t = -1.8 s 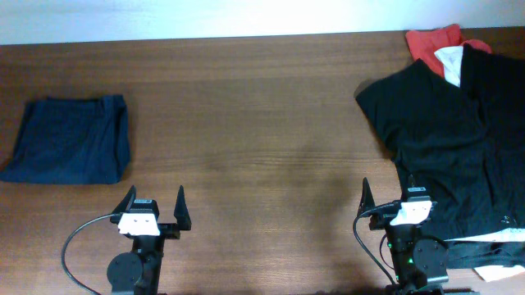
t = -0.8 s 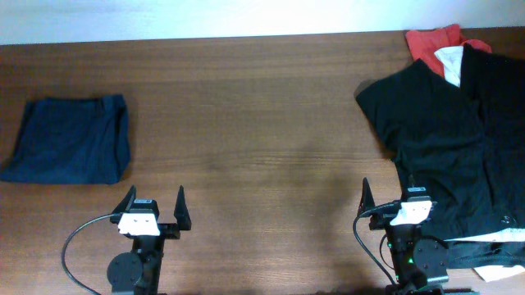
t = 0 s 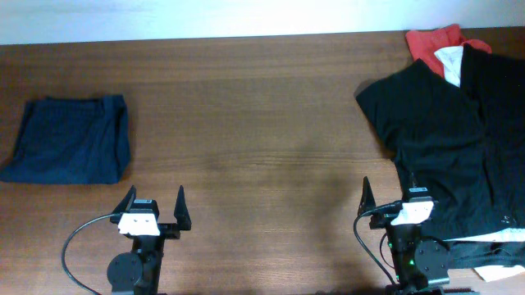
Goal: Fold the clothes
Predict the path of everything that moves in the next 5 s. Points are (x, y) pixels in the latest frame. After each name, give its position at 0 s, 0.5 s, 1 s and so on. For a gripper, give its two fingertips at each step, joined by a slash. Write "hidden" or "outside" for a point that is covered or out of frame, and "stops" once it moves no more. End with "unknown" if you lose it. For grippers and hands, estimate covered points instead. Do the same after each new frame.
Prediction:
black shorts: (459, 141) (459, 141) (459, 141) (459, 141) (459, 141) (460, 141) (462, 140) (390, 116) (308, 98) stops
robot's left gripper: (135, 188)/(179, 188) (134, 188)/(178, 188) (138, 166)/(182, 167) (142, 160)/(184, 159) stops
robot's right gripper: (366, 178)/(410, 175) (370, 173)/(415, 170) (367, 150)/(412, 147) (356, 116)/(393, 108) (357, 126)/(384, 120) (382, 127)/(383, 127) (430, 72)/(430, 72) (385, 8)/(385, 8) (290, 81)/(325, 70) (331, 116)/(368, 110) (345, 142)/(380, 146)

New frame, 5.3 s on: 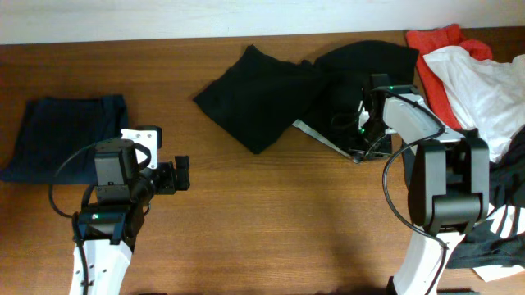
black shorts: (308, 98) (320, 121) (318, 134) (318, 134) (318, 134) (306, 123) (288, 123) (272, 154) (272, 155) (279, 141) (260, 119)
robot's left gripper: (144, 159)/(185, 159) (157, 141)/(197, 145) (182, 134)/(214, 136) (204, 130)/(225, 130) (214, 128)/(220, 128) (216, 94)/(216, 94) outside (171, 128)/(202, 111) (186, 181)/(218, 166) (205, 151)/(205, 151) (159, 84)/(195, 72)
robot's right gripper: (352, 158)/(362, 159) (370, 186)/(370, 186) (368, 194)/(368, 194) (368, 194)/(369, 194) (368, 194)/(369, 194) (368, 194)/(369, 194) (369, 196)/(370, 196) (368, 193)/(371, 193) (363, 190)/(380, 190) (380, 185)/(397, 187) (364, 171)/(397, 174)

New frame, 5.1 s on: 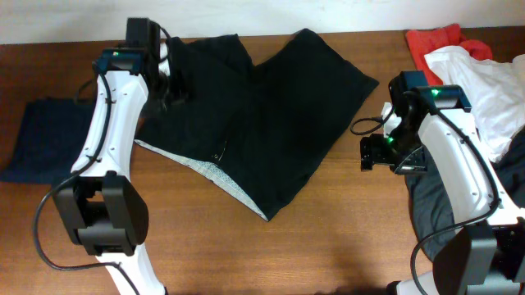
black shorts: (254, 115) (254, 115) (249, 121) (244, 126) (240, 131) (244, 130) (263, 127) (257, 137) (250, 147) (246, 156) (246, 156)
robot's left gripper: (162, 107)/(198, 96) (222, 171)/(256, 159) (257, 208)/(282, 200) (237, 226)/(237, 226) (199, 214)/(199, 214) (199, 212)/(199, 212) (233, 181)/(234, 180) (224, 206)/(224, 206) (181, 214)/(181, 214) (166, 224)/(177, 218) (166, 222)/(177, 215)
robot's right gripper: (362, 168)/(396, 171) (360, 161)/(395, 164) (360, 162)/(395, 165) (361, 161)/(395, 164) (342, 169)/(369, 175) (352, 165)/(354, 165) (408, 166)/(408, 167) (399, 179)/(400, 179) (359, 212)/(360, 212) (330, 162)/(364, 169) (304, 100)/(331, 103)

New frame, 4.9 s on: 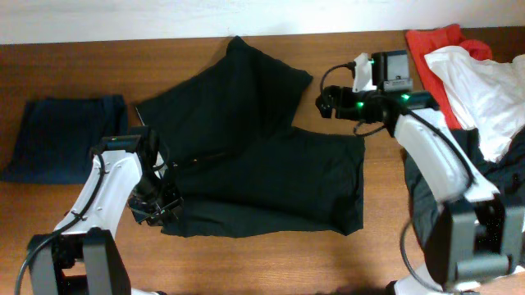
black shorts: (246, 156) (246, 156) (265, 145) (274, 143) (275, 143) (275, 143) (275, 143) (275, 144) stops
robot's left gripper: (166, 223)/(177, 216) (166, 221)/(177, 215) (167, 217)/(178, 210) (173, 198)/(188, 189) (163, 209)/(181, 200) (161, 214)/(180, 205) (164, 223)/(187, 204) (169, 223)/(192, 201) (173, 220)/(195, 199) (184, 230)/(201, 205) (179, 225)/(194, 199)
robot's right gripper: (316, 101)/(346, 104) (287, 94)/(306, 98) (315, 84)/(315, 84) (357, 110)/(381, 131) (396, 134)/(432, 156) (365, 200)/(394, 230) (356, 226)/(373, 251) (362, 226)/(362, 227) (369, 232)/(369, 232) stops

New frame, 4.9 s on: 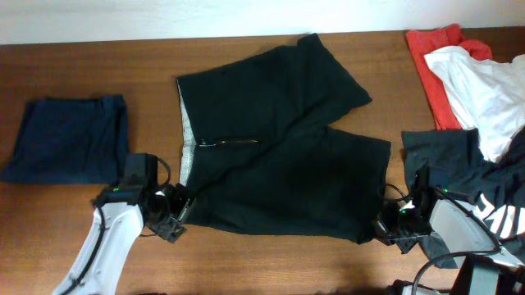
black shorts: (278, 147) (278, 147) (274, 149) (264, 148) (278, 146) (272, 147) (270, 147) (270, 147) (269, 149) (244, 149) (233, 150)
robot's left gripper: (185, 226)/(198, 201) (175, 224)/(183, 210) (174, 209)/(174, 209) (164, 222)/(164, 222) (164, 190)/(165, 189) (161, 178)/(161, 178) (137, 183)/(160, 159) (165, 207)/(192, 185) (195, 203)/(195, 203) (158, 157)/(158, 157) (168, 151)/(168, 151)
robot's right gripper: (371, 234)/(371, 234) (371, 234)/(372, 235) (384, 213)/(384, 214) (420, 165)/(420, 165) (385, 92)/(386, 92) (334, 66)/(335, 66) (317, 93)/(350, 100) (338, 126)/(372, 137) (339, 130)/(373, 142) (316, 138)/(316, 138) (232, 175)/(232, 175)

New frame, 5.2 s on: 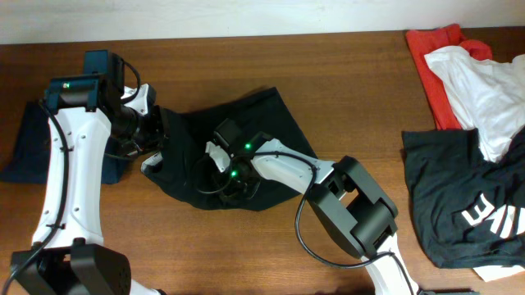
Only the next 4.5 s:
black shorts: (231, 151) (235, 152) (246, 153) (260, 154) (264, 154) (264, 153) (270, 158) (278, 164) (286, 169) (271, 168)
robot's left gripper: (171, 145)/(171, 145) (171, 144)/(171, 144) (183, 137)/(183, 137) (246, 129)/(246, 129) (250, 100)/(271, 93) (215, 89)/(235, 83) (212, 139)/(231, 133) (220, 165)/(242, 159) (229, 147)/(259, 141) (256, 161)/(257, 161)
robot's right gripper: (216, 196)/(216, 195) (272, 152)/(273, 151) (321, 165)/(322, 165) (321, 170)/(322, 170) (345, 159)/(347, 159) (320, 132)/(321, 132) (289, 185)/(290, 185) (327, 178)/(329, 178) (328, 177)/(331, 177) (333, 176)/(336, 176)

